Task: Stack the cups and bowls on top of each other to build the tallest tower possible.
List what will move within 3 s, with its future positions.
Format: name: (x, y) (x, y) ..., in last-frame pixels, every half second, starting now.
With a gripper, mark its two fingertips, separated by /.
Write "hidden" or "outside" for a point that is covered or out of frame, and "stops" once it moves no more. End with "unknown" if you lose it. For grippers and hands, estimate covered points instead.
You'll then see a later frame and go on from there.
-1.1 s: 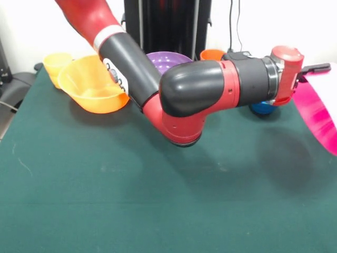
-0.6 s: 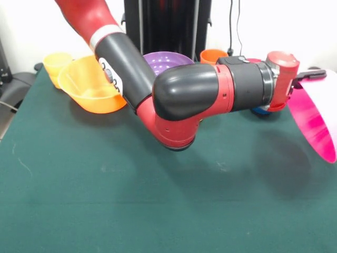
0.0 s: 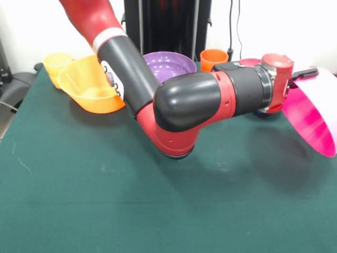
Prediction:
large pink bowl: (320, 111) (314, 115) (313, 118) (311, 121) (309, 122) (305, 126) (299, 130)
large orange bowl: (96, 84) (97, 82) (98, 81) (98, 80) (98, 79) (100, 76) (95, 80)
gripper: (318, 75)/(318, 75) (311, 79)/(311, 79) (308, 84)/(308, 84) (307, 79)/(303, 97) (304, 80)/(300, 98) (301, 91)/(298, 109) (290, 94)/(289, 114)

